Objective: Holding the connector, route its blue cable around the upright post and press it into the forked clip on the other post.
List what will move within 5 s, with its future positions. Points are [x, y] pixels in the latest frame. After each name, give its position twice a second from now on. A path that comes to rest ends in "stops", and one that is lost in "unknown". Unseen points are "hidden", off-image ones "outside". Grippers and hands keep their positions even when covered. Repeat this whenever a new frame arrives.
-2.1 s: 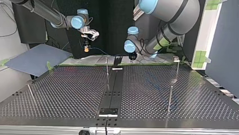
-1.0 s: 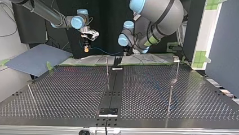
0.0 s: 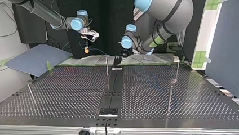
robot's left gripper: [123, 59] [123, 60] [124, 59] [121, 58] [121, 58] [121, 59] [121, 58] [119, 57] stops
robot's right gripper: [88, 50] [92, 52] [94, 52] [95, 51] [95, 51] [96, 51] [96, 51] [95, 51] [93, 52] stops

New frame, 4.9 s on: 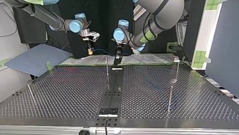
robot's right gripper: [91, 51] [91, 53] [88, 55] [86, 55] [86, 56] [86, 54] [85, 54] [84, 55] [84, 56] [84, 56] [82, 57]

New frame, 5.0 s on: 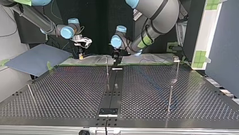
robot's left gripper: [115, 61] [116, 64] [116, 66] [116, 66] [114, 62] [109, 59] [108, 56] [108, 56] [109, 56] [106, 55] [109, 50]
robot's right gripper: [82, 57] [78, 59] [78, 60] [78, 60] [79, 60] [78, 59] stops

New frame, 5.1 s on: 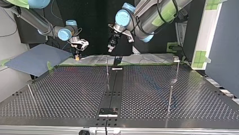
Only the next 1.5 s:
robot's left gripper: [110, 49] [113, 45] [118, 37] unknown

